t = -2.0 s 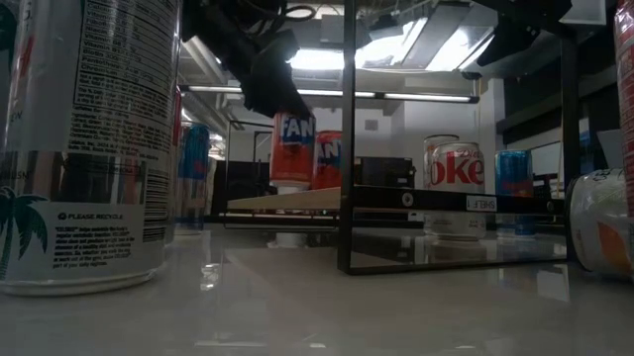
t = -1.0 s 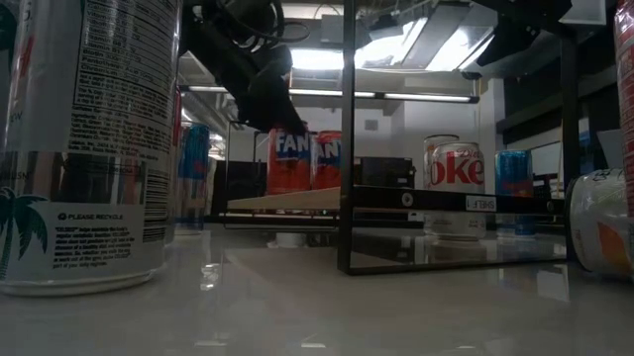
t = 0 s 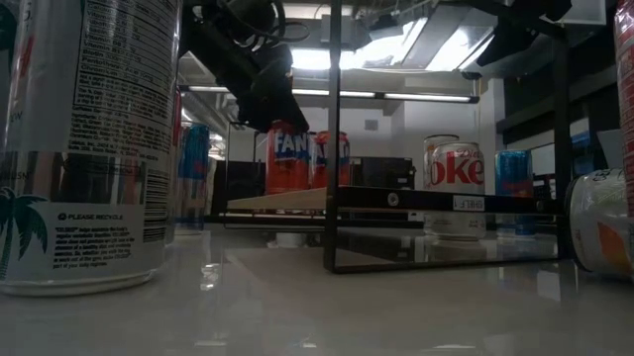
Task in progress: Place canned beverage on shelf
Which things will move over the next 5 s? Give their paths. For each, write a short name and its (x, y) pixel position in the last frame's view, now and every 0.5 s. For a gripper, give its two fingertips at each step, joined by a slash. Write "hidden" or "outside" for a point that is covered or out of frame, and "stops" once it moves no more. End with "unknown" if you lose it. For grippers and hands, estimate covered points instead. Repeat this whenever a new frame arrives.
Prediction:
robot's left gripper: (291, 142)/(307, 131) (309, 108)/(326, 93) (296, 114)/(316, 101) (276, 122)/(299, 115) (273, 123)/(300, 115) (268, 131)/(297, 123) (271, 130)/(302, 118) (275, 143)/(308, 134) (277, 144)/(306, 137) (281, 142)/(304, 137) (294, 141)/(314, 133)

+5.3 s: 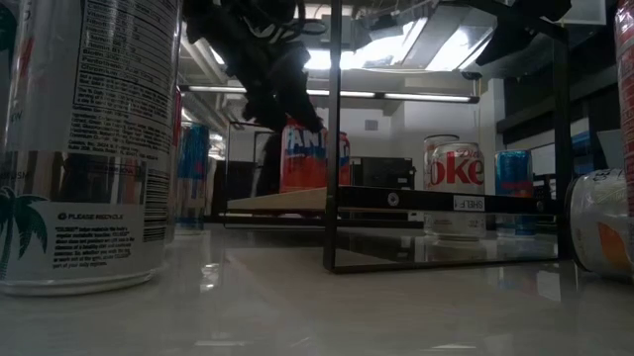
robot's left gripper: (302, 141)/(317, 131) (301, 141)/(317, 130) (300, 141)/(317, 131) (298, 142)/(318, 130) (298, 142)/(318, 130) (296, 107)/(317, 87) (315, 77)/(332, 41) (336, 115)/(350, 101) (332, 138)/(332, 138) (317, 154)/(317, 154) (313, 156)/(313, 156)

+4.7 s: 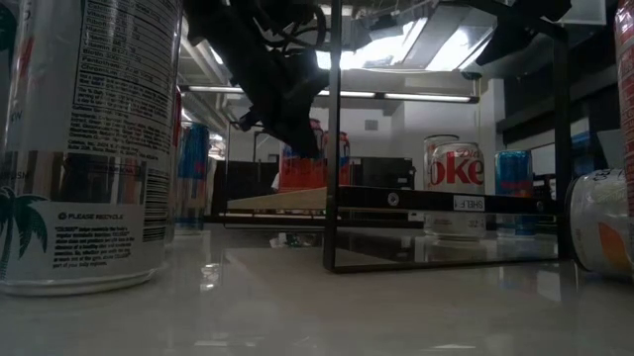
robot's left gripper: (315, 155)/(315, 155) (315, 155)/(315, 155) (312, 154)/(312, 154) (306, 154)/(306, 154) (306, 153)/(306, 153) (330, 105)/(330, 105) (335, 71)/(335, 71) (336, 67)/(336, 67) (337, 73)/(342, 61) (335, 81)/(344, 58) (333, 83)/(344, 62)
robot's right gripper: (495, 36)/(477, 65) (495, 36)/(477, 65) (495, 36)/(477, 65) (495, 36)/(477, 65) (495, 36)/(478, 65) (495, 36)/(478, 65) outside/(470, 43) outside/(476, 24) (453, 18)/(440, 60) (444, 94)/(456, 115) (442, 146)/(458, 155)

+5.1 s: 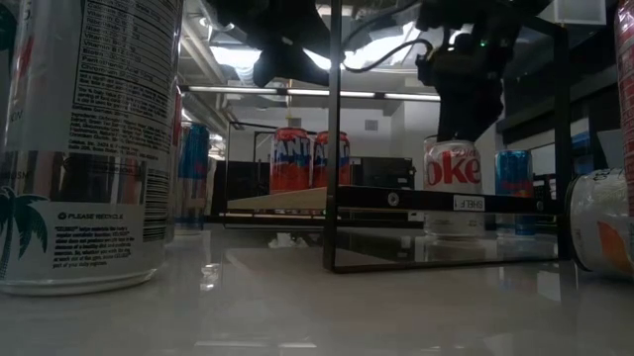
silver Diet Coke can: (456, 189) (471, 208) (505, 214) (533, 214) (550, 214) (567, 215) (556, 215) (545, 216) (542, 216) (534, 201) (481, 129)
robot's left gripper: (333, 83)/(344, 62) (333, 83)/(344, 62) (333, 83)/(344, 62) (333, 82)/(344, 61) (333, 83)/(344, 61) (333, 83)/(344, 61) (341, 73)/(352, 50) (354, 53)/(364, 28) (355, 51)/(364, 25) (351, 38)/(360, 11) outside
robot's right gripper: (440, 149)/(457, 158) (445, 155)/(460, 163) (502, 154)/(482, 168) (591, 165)/(519, 177) outside/(552, 221) (620, 229)/(560, 226) (576, 227)/(537, 225) (576, 230)/(535, 228) (587, 242)/(539, 238) (564, 224)/(527, 224) (460, 129)/(447, 134)

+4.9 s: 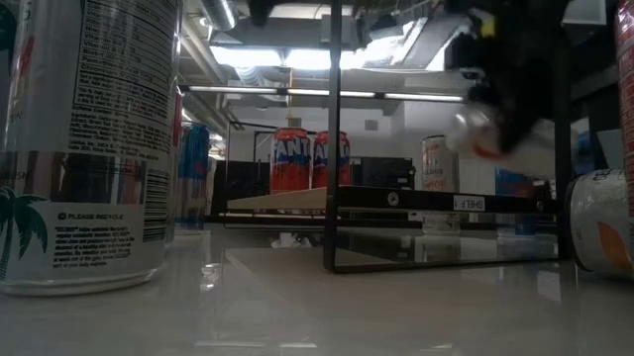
silver Diet Coke can: (504, 140) (387, 82) (343, 99) (327, 123) (322, 129) (322, 137) (320, 146) (308, 159) (299, 169) (304, 168) (310, 168)
robot's left gripper: outside outside (289, 38)/(295, 19) (273, 104)/(278, 95) (277, 130)/(284, 127) (283, 126)/(291, 123) (288, 122)/(297, 118) (286, 124)/(294, 120) (285, 134)/(284, 128) (294, 158)/(291, 156) (300, 156)/(298, 154)
robot's right gripper: (494, 149)/(474, 153) (358, 77)/(368, 89) (308, 82)/(325, 96) (294, 113)/(316, 121) (293, 119)/(315, 126) (293, 123)/(314, 130) (290, 120)/(313, 130) (288, 119)/(312, 130) (312, 117)/(323, 132) (321, 123)/(325, 141) (350, 128)/(345, 143)

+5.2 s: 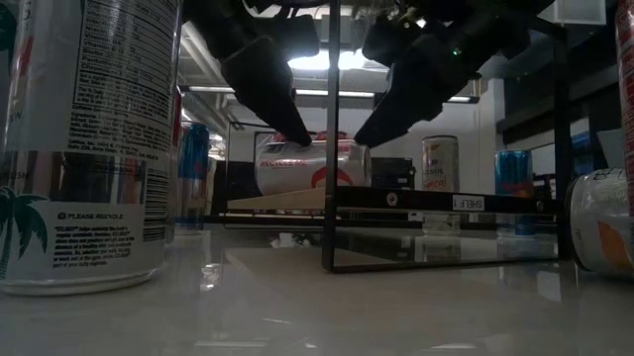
silver Diet Coke can: (313, 168) (314, 168) (314, 168) (313, 168) (312, 168) (333, 144) (360, 115) (407, 115) (439, 113) (460, 109) (449, 107)
robot's left gripper: (303, 155)/(302, 153) (304, 155)/(304, 153) (305, 154)/(306, 152) (306, 154)/(307, 152) (306, 149)/(306, 147) (281, 121)/(281, 115) (280, 123)/(280, 115) (311, 119)/(314, 109) (335, 139)/(342, 130) (373, 133)/(383, 121) (378, 133)/(391, 120)
robot's right gripper: (355, 139)/(350, 150) (348, 167)/(347, 167) (347, 194)/(345, 187) (337, 185)/(340, 179) (337, 184)/(341, 181) (352, 171)/(352, 173) (393, 104)/(384, 117) (436, 95)/(420, 115) (502, 82)/(475, 114) (509, 71)/(487, 110) (489, 69)/(470, 109)

